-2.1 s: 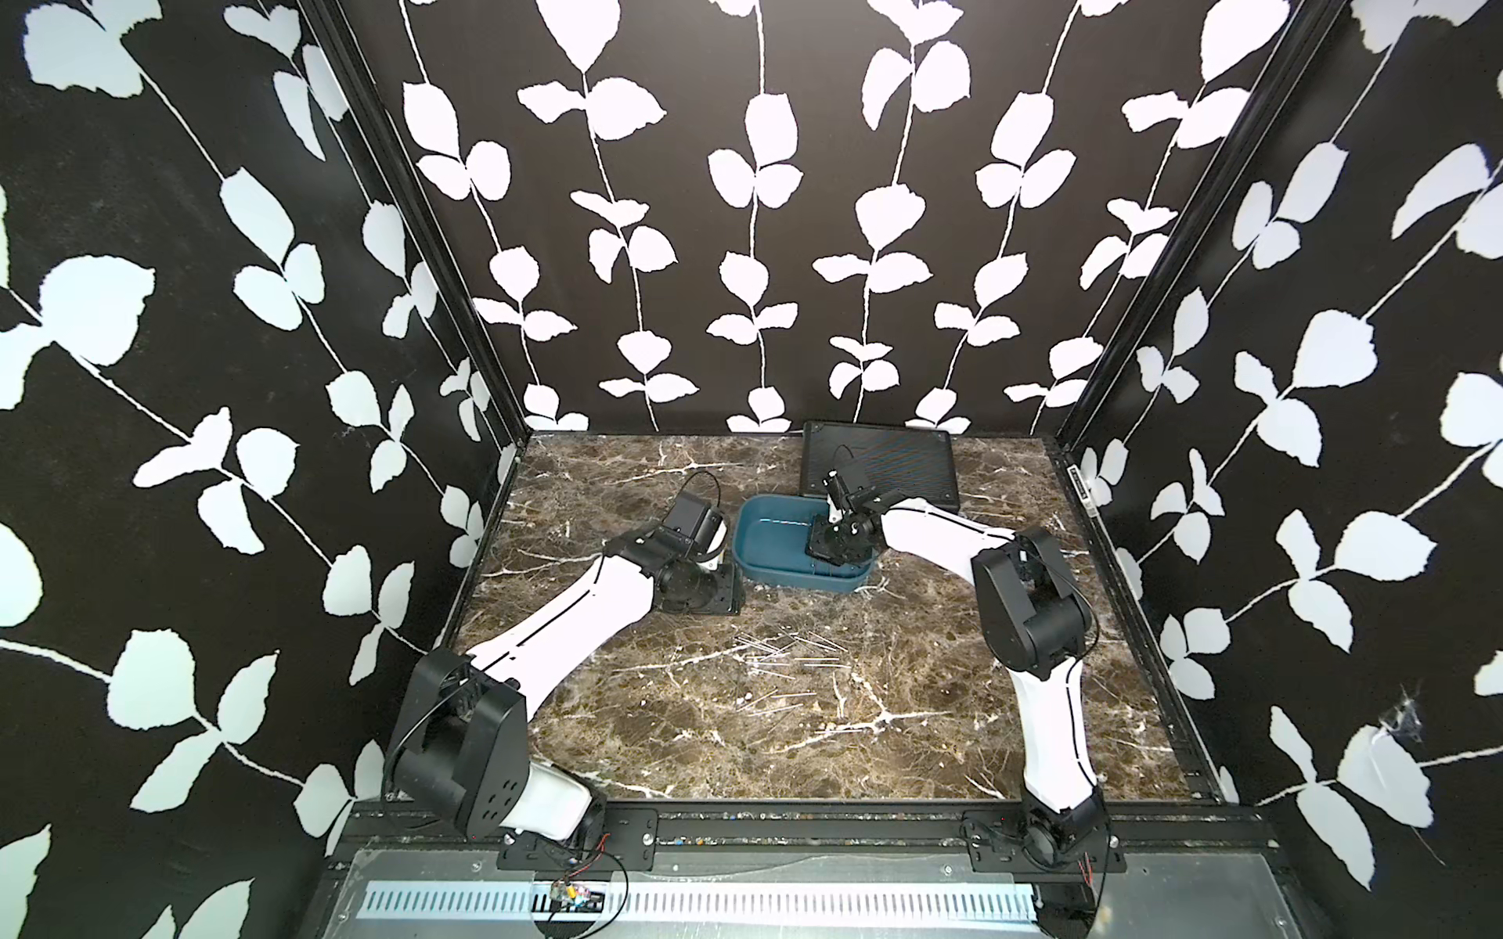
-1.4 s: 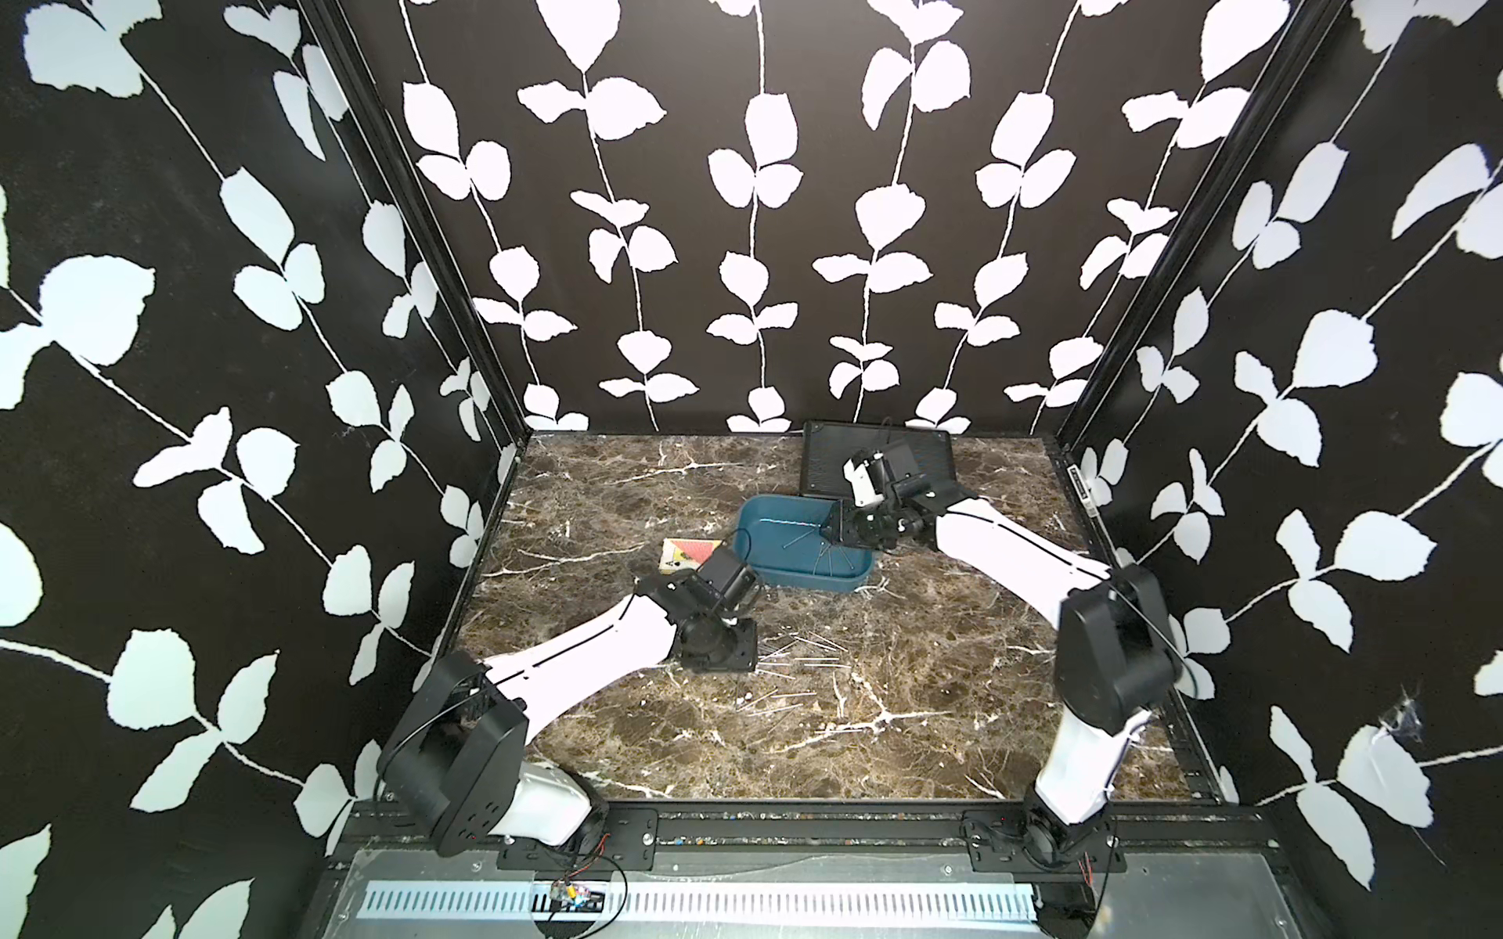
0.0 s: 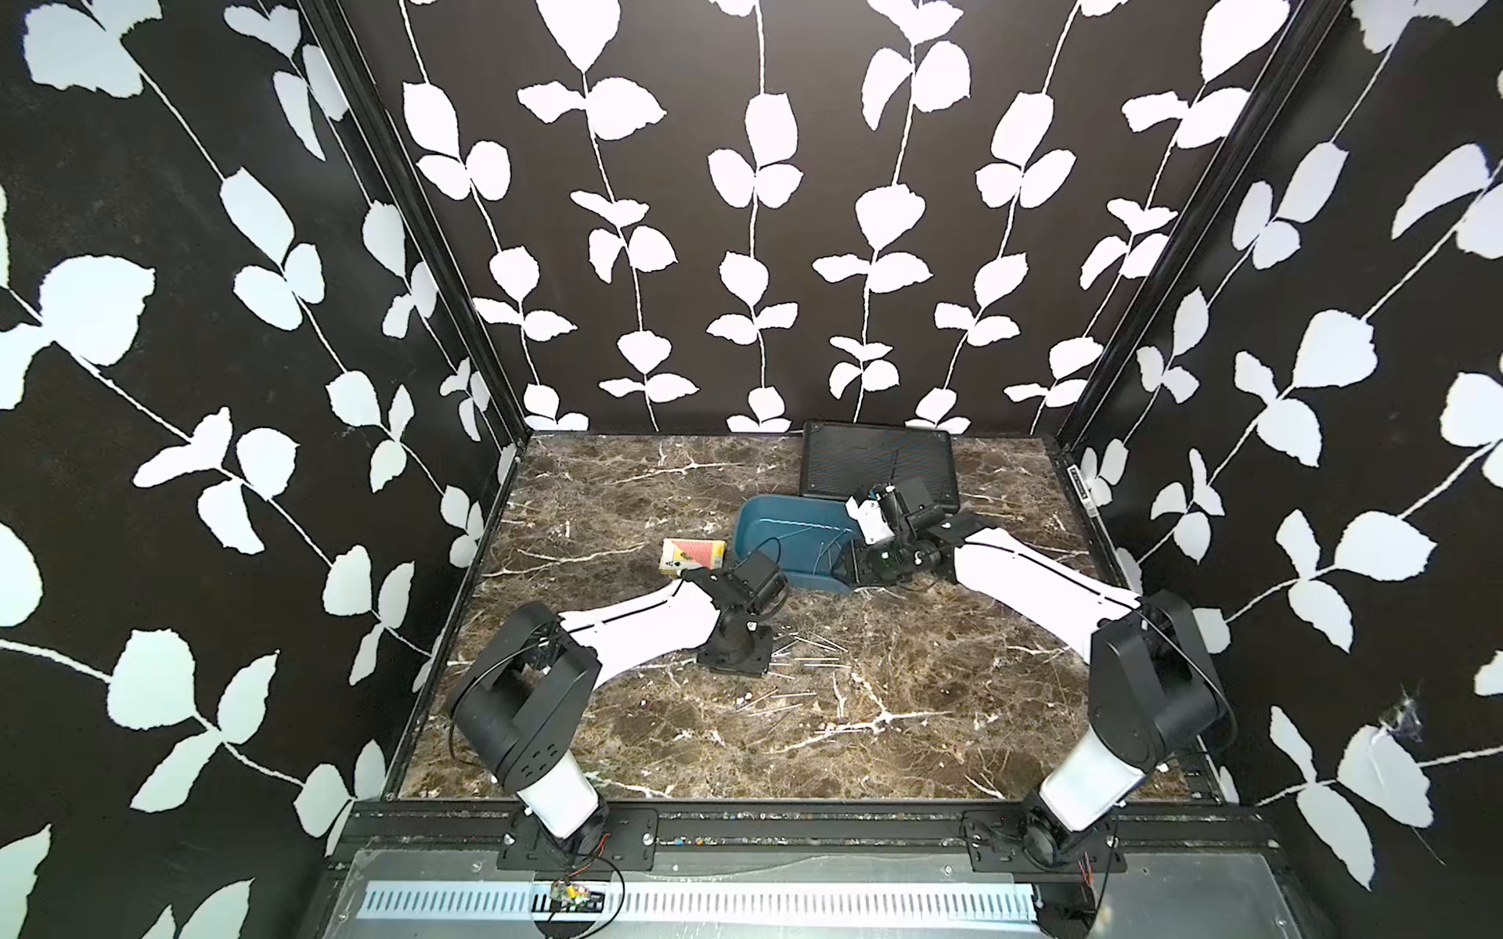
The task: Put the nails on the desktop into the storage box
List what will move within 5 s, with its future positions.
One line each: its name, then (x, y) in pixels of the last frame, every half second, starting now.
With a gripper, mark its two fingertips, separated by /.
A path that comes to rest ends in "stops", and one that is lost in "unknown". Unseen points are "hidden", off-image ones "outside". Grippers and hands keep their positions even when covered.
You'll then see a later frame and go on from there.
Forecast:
robot's left gripper: (738, 666)/(757, 668) (736, 677)/(750, 679) (738, 677)/(741, 677) (744, 671)/(744, 671) (767, 595)/(767, 595) (799, 512)/(799, 512) (807, 526)/(807, 526) (804, 539)/(814, 539) (781, 552)/(799, 552) (731, 589)/(754, 591) (724, 595)/(748, 597)
robot's right gripper: (832, 573)/(848, 574) (832, 576)/(850, 577) (832, 576)/(850, 577) (824, 569)/(855, 569) (845, 540)/(876, 539) (862, 537)/(894, 535) (868, 543)/(900, 537) (868, 546)/(900, 541) (856, 577)/(884, 565) (852, 716)/(859, 676) (857, 743)/(858, 702)

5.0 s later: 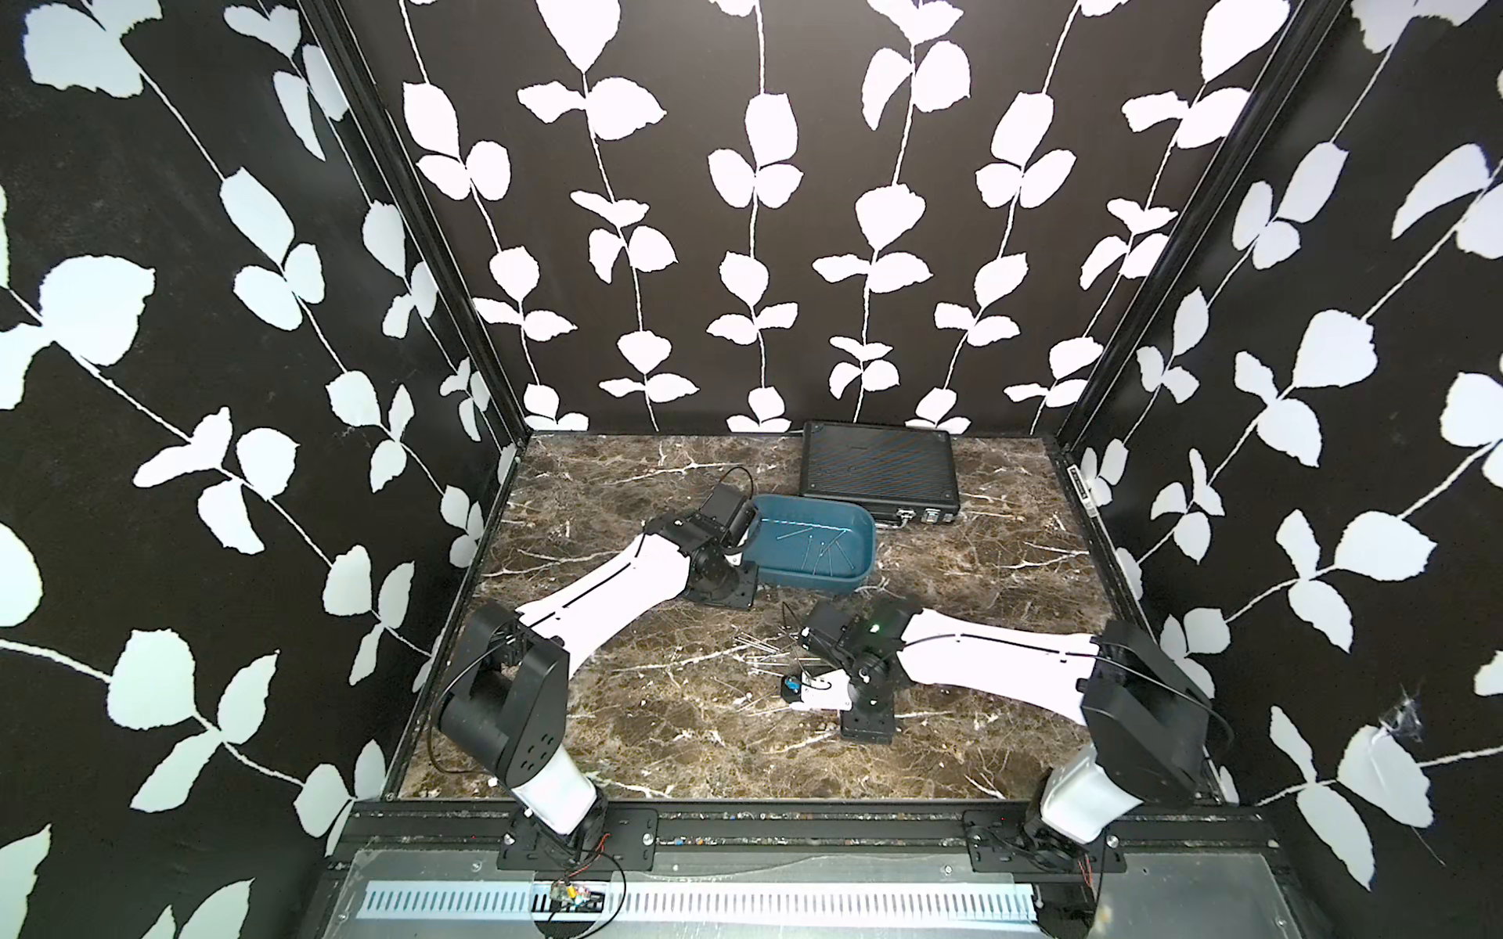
thin steel nail: (801, 669) hidden hidden hidden (834, 566) (827, 544) stops
robot's left gripper: (724, 595)/(748, 597) (724, 595)/(748, 596) (722, 595)/(746, 597) (723, 583)/(748, 583) (726, 570)/(750, 568) (723, 574)/(747, 573) (720, 573)/(744, 572) (720, 585)/(744, 585) (760, 656)/(779, 664) (787, 715)/(806, 726) (780, 721)/(798, 731)
robot's right gripper: (857, 743)/(858, 702) (841, 743)/(841, 709) (842, 736)/(842, 736) (854, 654)/(854, 654) (834, 567)/(834, 567) (828, 537)/(828, 537) (835, 553)/(835, 553) (832, 549)/(847, 549) (843, 543)/(860, 541) (852, 573)/(872, 571) (853, 579)/(872, 577)

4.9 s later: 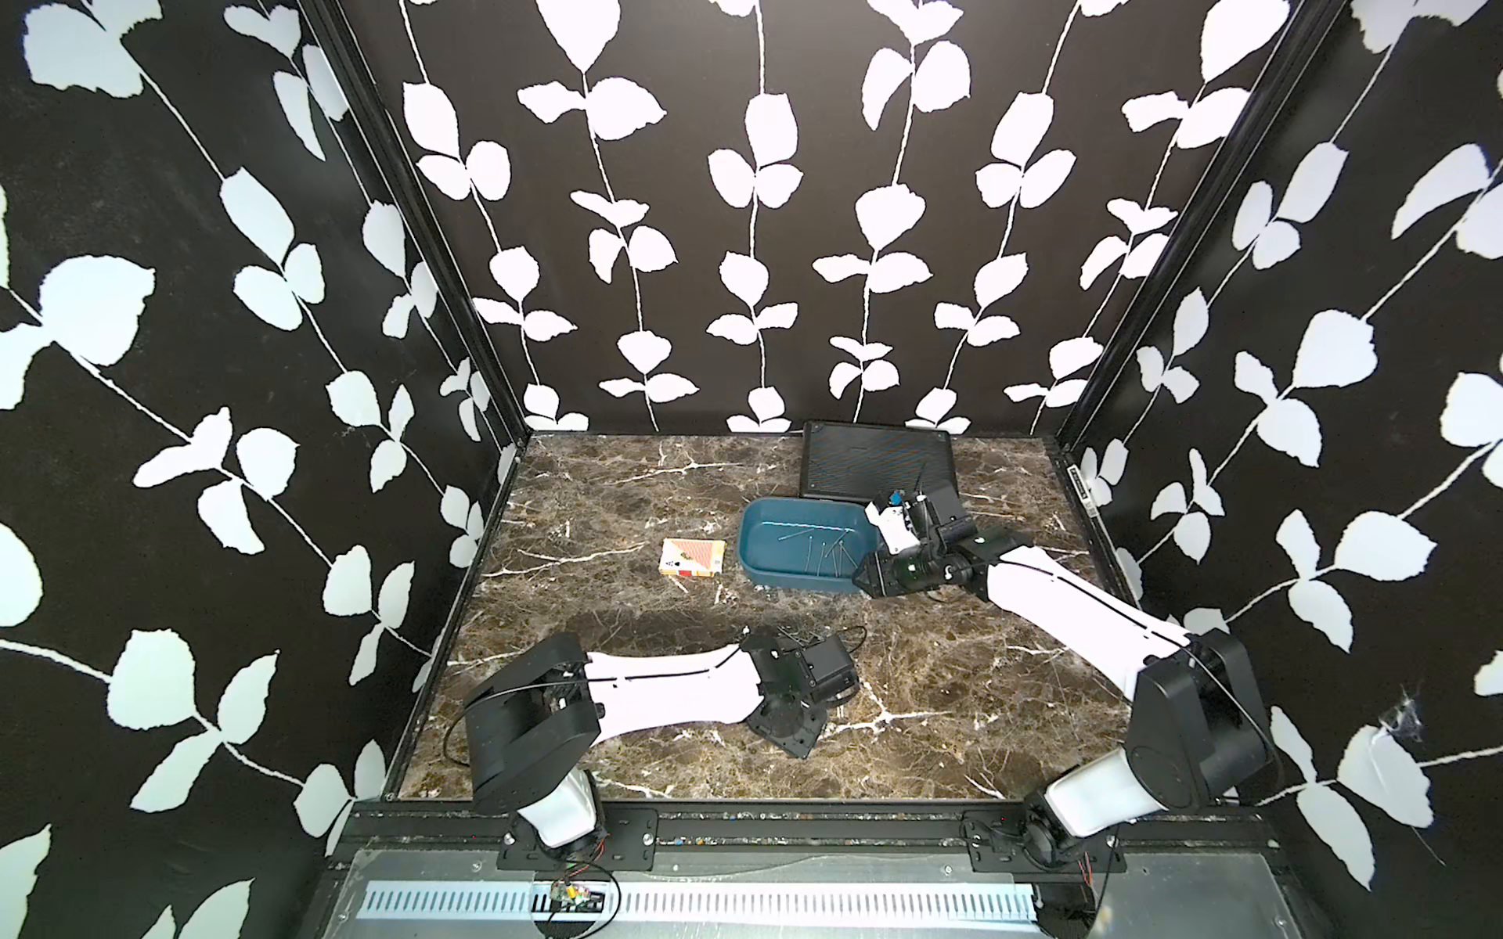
robot's left gripper: (781, 724)/(800, 735) (773, 725)/(792, 736) (779, 728)/(791, 737) (785, 731)/(787, 732) (811, 733)/(811, 733) (862, 693)/(862, 693) (867, 653)/(867, 653) (827, 538)/(827, 538) (816, 551)/(816, 551) (815, 554)/(821, 555) (797, 568)/(814, 570)
robot's right gripper: (853, 579)/(873, 577) (852, 579)/(872, 577) (852, 579)/(872, 577) (852, 577)/(872, 576) (872, 559)/(899, 557) (906, 539)/(936, 541) (906, 540)/(935, 544) (900, 544)/(929, 550) (888, 567)/(917, 570) (874, 589)/(906, 587) (869, 613)/(903, 616)

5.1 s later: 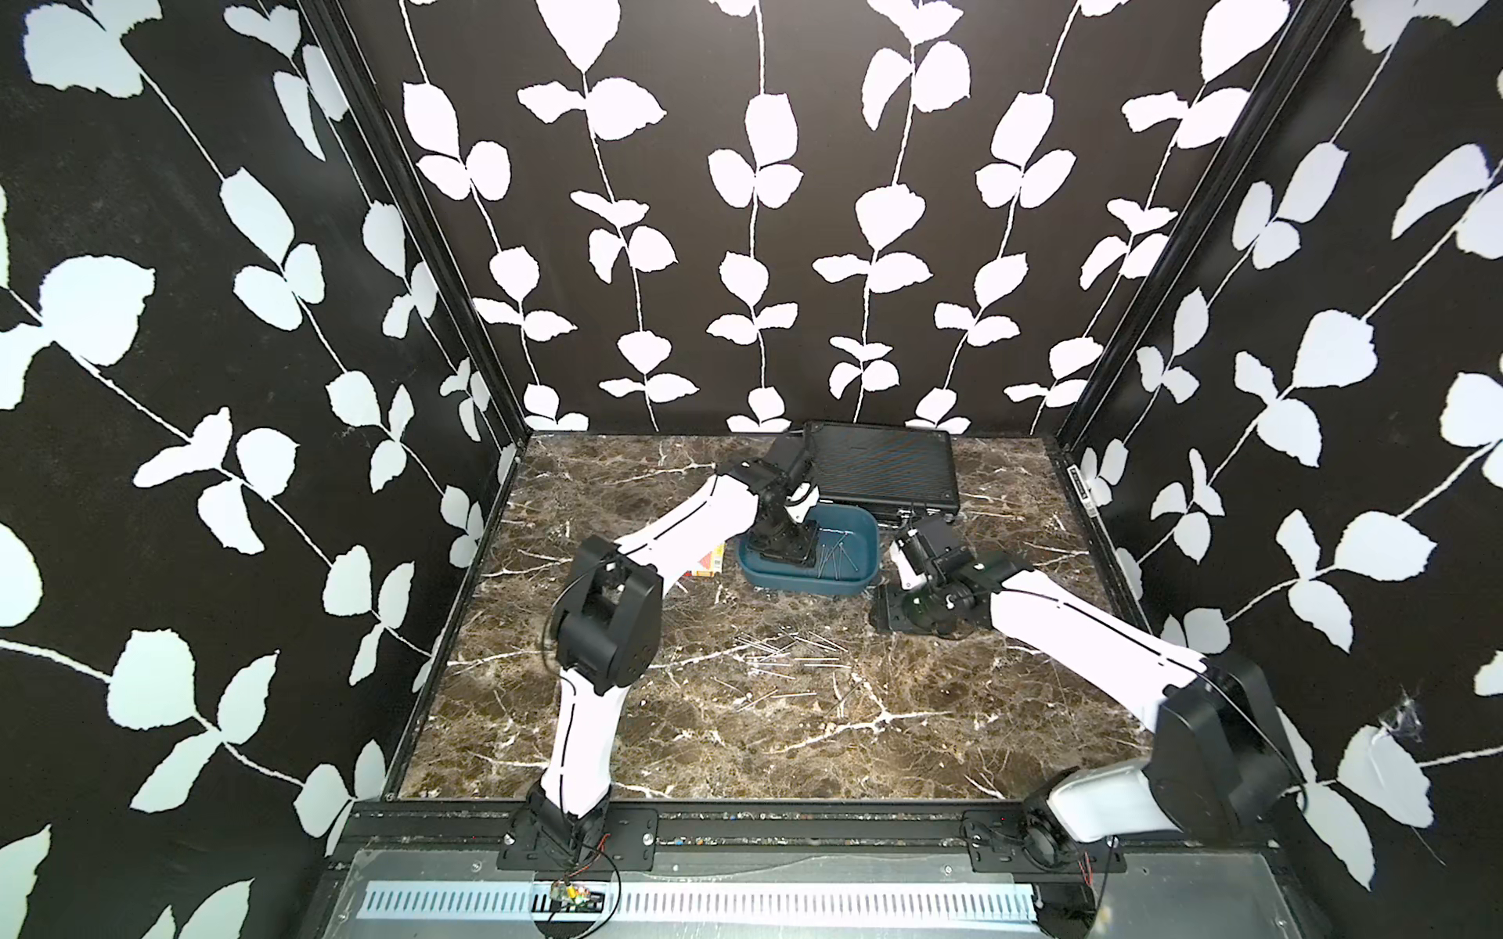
robot's left gripper: (794, 559)/(811, 562) (751, 575)/(776, 579) (744, 600)/(767, 605) (741, 604)/(765, 609) (739, 605)/(764, 610) (737, 607)/(762, 612) (733, 608)/(759, 613) (750, 626)/(775, 634) (803, 666)/(824, 675) (838, 681)/(859, 690) (833, 678)/(852, 686)
robot's right gripper: (869, 620)/(903, 623) (858, 632)/(886, 623) (842, 684)/(866, 666) (846, 693)/(877, 682) (850, 700)/(879, 693) (850, 698)/(881, 690) (854, 691)/(883, 671) (850, 644)/(882, 634) (877, 607)/(910, 609) stops

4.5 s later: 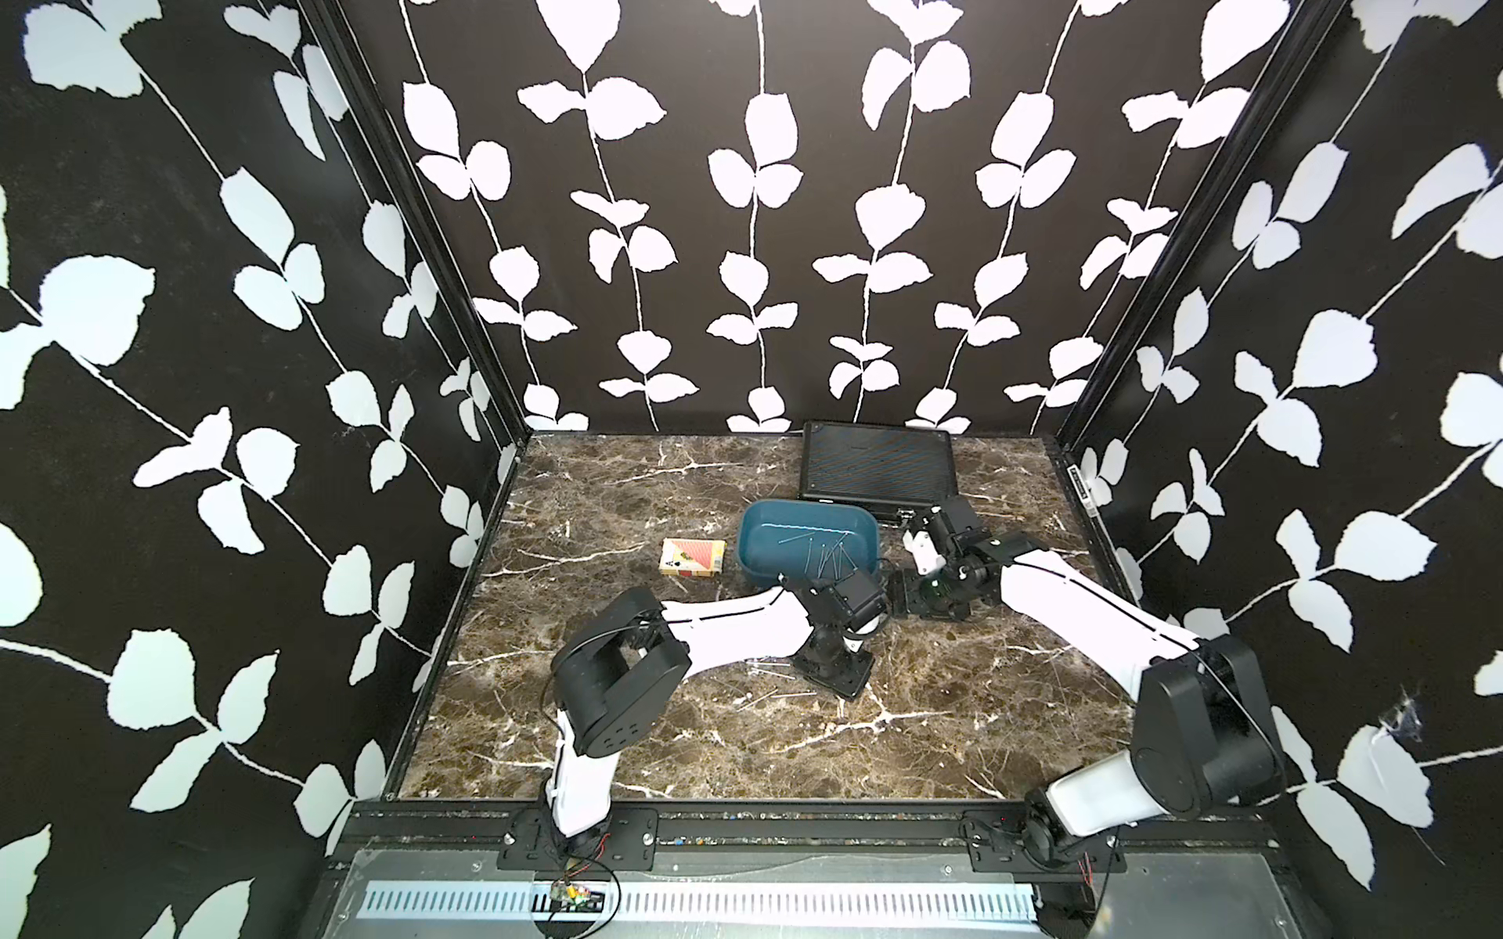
robot's left gripper: (838, 681)/(859, 690) (833, 678)/(852, 686) (835, 686)/(837, 688) (835, 686)/(835, 686) (825, 539)/(825, 539) (828, 532)/(829, 532) (819, 544)/(819, 544) (809, 555)/(820, 556) (737, 549)/(758, 549) (700, 588)/(724, 587) (693, 588)/(717, 586)
robot's right gripper: (883, 607)/(916, 612) (883, 608)/(916, 613) (885, 604)/(916, 610) (885, 599)/(917, 605) (884, 583)/(915, 590) (885, 566)/(916, 571) (871, 569)/(903, 566) (842, 605)/(871, 587) (813, 674)/(827, 641) (806, 724)/(810, 687) (800, 710)/(803, 676)

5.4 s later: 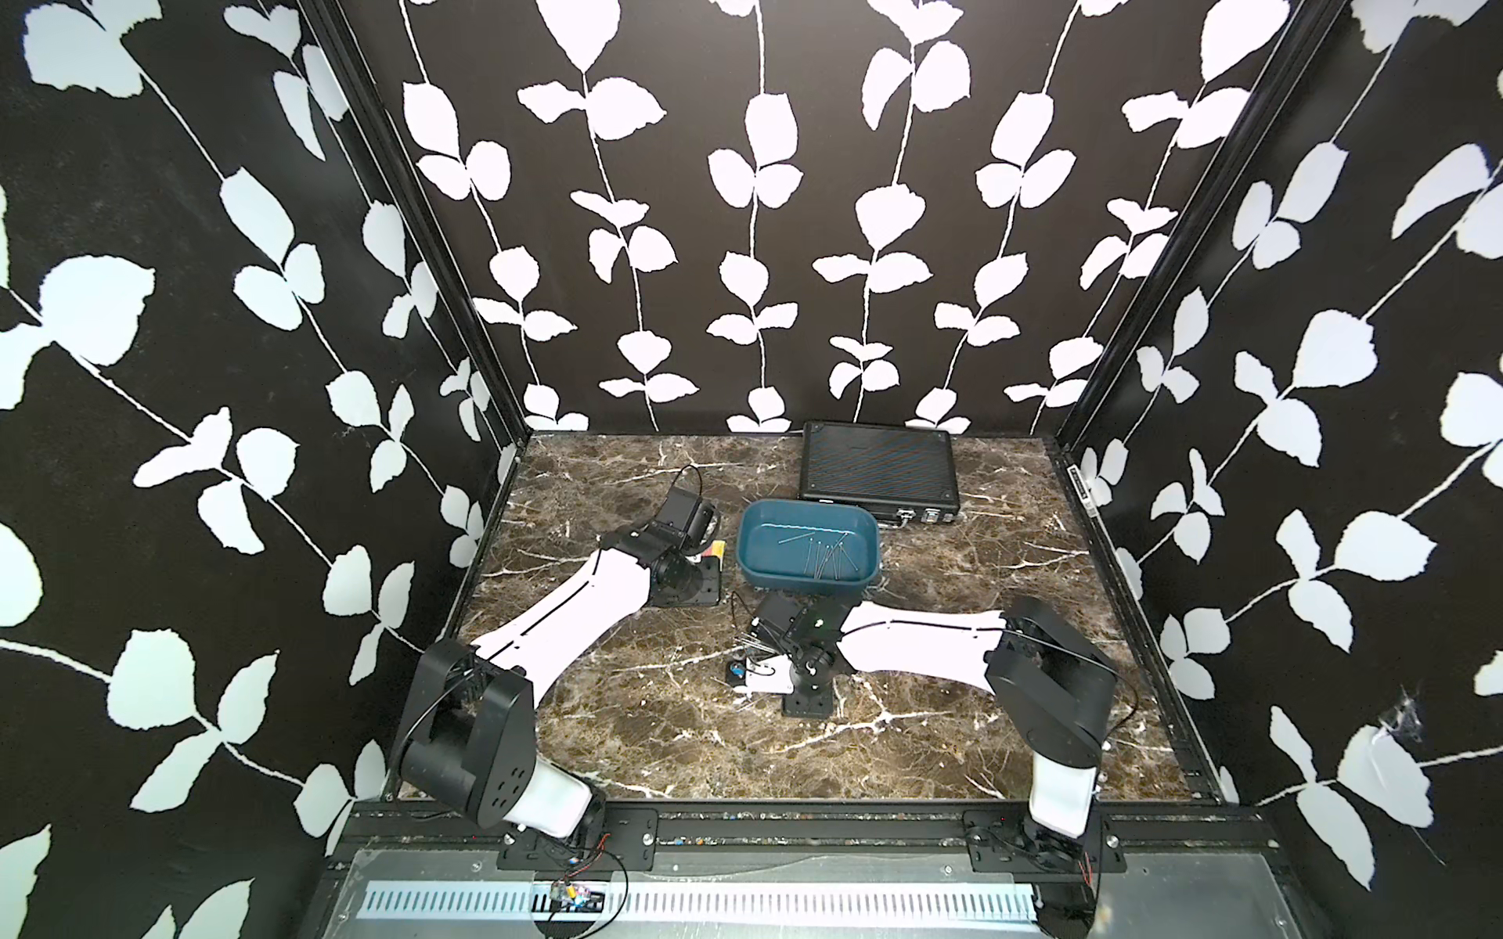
robot's left gripper: (687, 591)/(712, 589) (682, 596)/(707, 593) (680, 593)/(705, 590) (681, 591)/(707, 587) (686, 604)/(712, 601) (728, 647)/(750, 654) (769, 682)/(784, 694) (767, 682)/(779, 693) (763, 691)/(774, 703) (760, 694)/(766, 701) (762, 696)/(763, 696)
robot's right gripper: (794, 718)/(795, 687) (792, 708)/(792, 708) (798, 652)/(798, 652) (829, 527)/(829, 527) (829, 543)/(829, 543) (830, 540)/(846, 543) (871, 542)/(890, 543) (880, 555)/(900, 556) stops

